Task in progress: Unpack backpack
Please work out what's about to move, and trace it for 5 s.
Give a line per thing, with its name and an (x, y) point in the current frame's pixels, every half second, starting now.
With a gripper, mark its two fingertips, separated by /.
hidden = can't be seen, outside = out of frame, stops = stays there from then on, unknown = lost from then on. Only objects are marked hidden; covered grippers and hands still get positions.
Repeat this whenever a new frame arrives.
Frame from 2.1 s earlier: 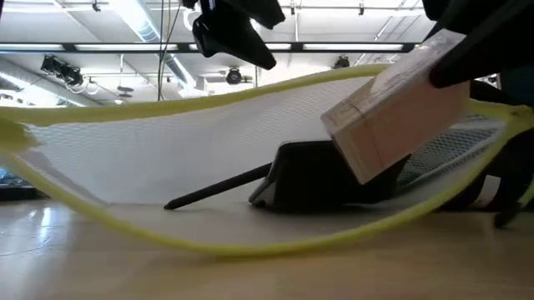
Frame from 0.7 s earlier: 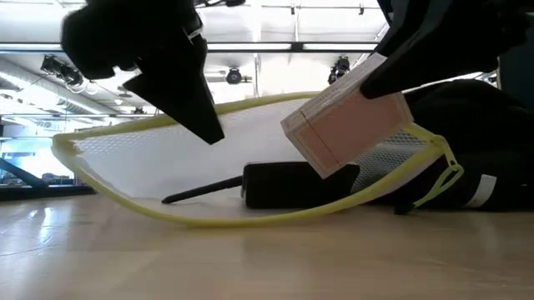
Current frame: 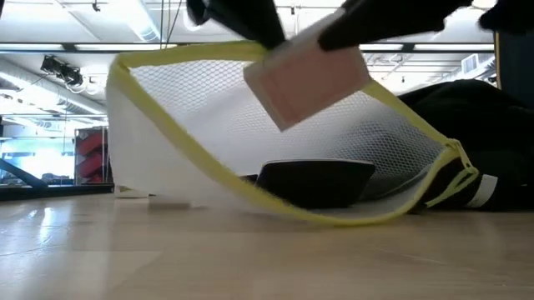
white mesh pouch with yellow zipper: (275, 137) (275, 144) (275, 148) (275, 149) (276, 153) (276, 159) (279, 129) (273, 124) (264, 122) (254, 118) (244, 126)
pink playing card box: (307, 72) (313, 105) (316, 125) (317, 127) (317, 131) (317, 131) (316, 132) (315, 146) (293, 158) (266, 169) (248, 175)
black calculator: (310, 184) (309, 185) (309, 185) (309, 185) (309, 185) (309, 185) (325, 182) (330, 184) (324, 186) (316, 186) (312, 187)
black pen: (242, 181) (239, 181) (238, 181) (236, 181) (233, 181) (233, 182) (234, 170) (237, 179) (227, 184) (214, 186) (207, 195)
robot's left gripper: (281, 56)/(281, 56) (289, 43)/(289, 43) (191, 42)/(190, 41) (146, 66)/(139, 64) (173, 106)/(158, 114) (198, 133)/(197, 133) (270, 20)/(270, 20) (255, 36)/(255, 36) (241, 56)/(241, 56) (187, 27)/(185, 25) outside
robot's right gripper: (322, 39)/(320, 38) (316, 106)/(315, 103) (318, 112)/(317, 109) (317, 114)/(316, 111) (319, 119)/(317, 116) (319, 119)/(317, 116) (309, 114)/(307, 111) (317, 134)/(311, 128) (363, 110)/(337, 103) (395, 23)/(356, 33) (389, 23)/(355, 35)

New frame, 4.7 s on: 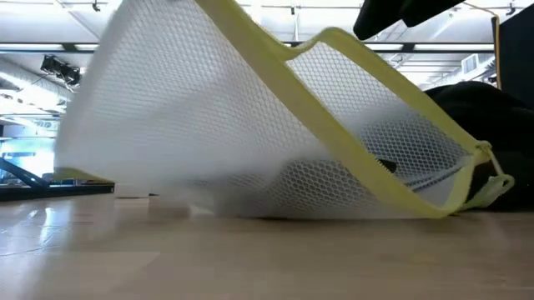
white mesh pouch with yellow zipper: (250, 117) (240, 132) (237, 164) (242, 198) stops
pink playing card box: (255, 173) (244, 175) (237, 176) stops
black pen: (209, 187) (206, 201) (199, 210) (191, 210) stops
black pen: hidden hidden hidden hidden hidden hidden hidden hidden hidden (199, 117) (208, 110)
robot's left gripper: outside (191, 3)/outside (218, 5)/(213, 7) (213, 148)/(217, 148) (209, 181)/(212, 185) (226, 195)/(227, 198) (213, 202)/(213, 202) (209, 192)/(209, 192) (215, 139)/(215, 139) (228, 113)/(228, 113) (237, 108)/(237, 108)
robot's right gripper: (400, 23)/(362, 34) (388, 25)/(355, 36) (378, 34)/(348, 40) (328, 77)/(314, 76) (312, 120)/(304, 117) (306, 120)/(299, 116) (305, 118)/(298, 115) (307, 117)/(300, 114) (312, 115)/(304, 113) (268, 88)/(268, 86) (255, 107)/(254, 99)

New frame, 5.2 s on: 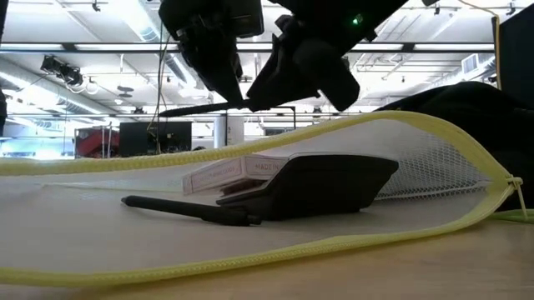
white mesh pouch with yellow zipper: (242, 198) (242, 198) (242, 199) (242, 203) (242, 204) (242, 204) (242, 204) (242, 204) (242, 204) (242, 204) (222, 185)
pink playing card box: (237, 175) (235, 176) (229, 179) (216, 190) (210, 196) (210, 196) (210, 196) (210, 196) (210, 196) (210, 196) (204, 194)
black calculator: (310, 187) (310, 187) (310, 187) (310, 187) (310, 187) (310, 187) (310, 187) (310, 187) (310, 187) (310, 187) (298, 187)
black pen: (191, 210) (191, 210) (186, 213) (170, 217) (163, 217) (163, 217) (163, 217) (163, 217) (163, 217) (163, 217) (170, 214)
black pen: (211, 107) hidden hidden hidden hidden hidden hidden hidden (332, 139) (381, 154) (355, 157)
robot's left gripper: (240, 106)/(240, 106) (245, 99)/(244, 99) (233, 118)/(233, 118) (237, 102)/(237, 101) (240, 86)/(240, 85) (248, 81)/(248, 74) (249, 98)/(251, 90) (252, 91)/(254, 83) (256, 78)/(259, 67) stops
robot's right gripper: (250, 108)/(249, 101) (249, 113)/(250, 106) (261, 125)/(260, 117) (290, 177)/(291, 176) (290, 180)/(293, 180) (287, 191)/(293, 191) (289, 212)/(294, 211) (287, 176)/(287, 176) (346, 118)/(346, 118) (456, 72)/(456, 72) (406, 202)/(406, 202)

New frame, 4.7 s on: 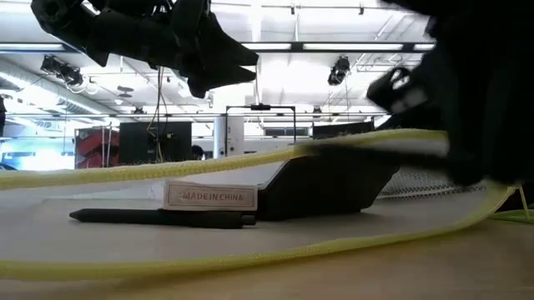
white mesh pouch with yellow zipper: (242, 204) (209, 171) (196, 172) (196, 182) stops
black calculator: (310, 187) (289, 186) (273, 186) stops
black pen: (163, 217) (175, 211) (187, 207) stops
black pen: (400, 160) (324, 155) (301, 171) (286, 205) stops
white wall charger: hidden hidden hidden hidden hidden hidden hidden hidden hidden (189, 142) (255, 35)
robot's left gripper: (256, 77)/(260, 63) (255, 80)/(259, 66) (254, 83)/(258, 70) (254, 84)/(257, 71) (208, 136)/(213, 138) (159, 149)/(158, 150) (144, 174)/(140, 175) (128, 204)/(119, 207) (125, 193)/(121, 193) (214, 137)/(208, 131) outside
robot's right gripper: (470, 186)/(470, 186) (350, 181)/(350, 181) (307, 170)/(307, 168) (324, 174)/(319, 170) (393, 132)/(362, 137) (377, 141)/(353, 142) (367, 142)/(346, 142) (379, 184)/(358, 180) (383, 187)/(364, 183) (366, 127)/(355, 129) (304, 52)/(302, 55)

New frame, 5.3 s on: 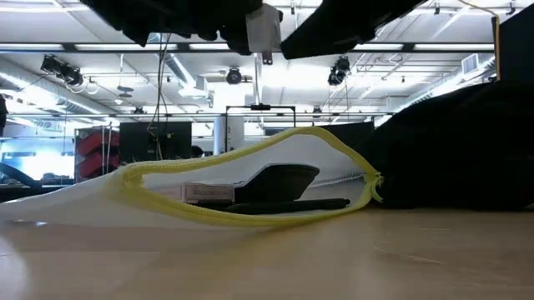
white mesh pouch with yellow zipper: (196, 182) (196, 182) (196, 182) (196, 182) (196, 182) (190, 185) (183, 188) (178, 191) (176, 195) stops
white wall charger: (264, 31) (274, 36) (280, 53) (313, 100) (365, 167) (342, 173) (319, 179) (305, 185) (305, 192) stops
robot's left gripper: (280, 17)/(271, 7) (289, 25)/(285, 16) (293, 45)/(289, 37) (274, 44)/(262, 16) (281, 65)/(274, 31) (284, 93)/(280, 61) (286, 119)/(286, 94) (271, 94)/(273, 69) (201, 144)/(214, 144) (177, 177)/(191, 174) (173, 196)/(182, 197)
robot's right gripper: (282, 48)/(284, 54) (252, 53)/(259, 64) (257, 68)/(261, 72) (301, 66)/(297, 70) (362, 207)/(342, 205) (287, 176)/(286, 180) (273, 173)/(279, 175) (311, 139)/(306, 150) (334, 128)/(330, 131) stops

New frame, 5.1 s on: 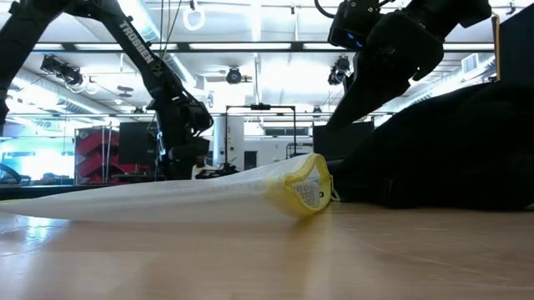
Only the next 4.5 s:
robot's left gripper: (174, 198)/(184, 198) (167, 199)/(172, 197) (185, 185)/(191, 179) (184, 185)/(179, 184) (174, 206)/(169, 209) (176, 203)/(171, 205) (198, 162)/(198, 162) (198, 162)/(198, 161) (173, 191)/(170, 192) (176, 184)/(171, 187)

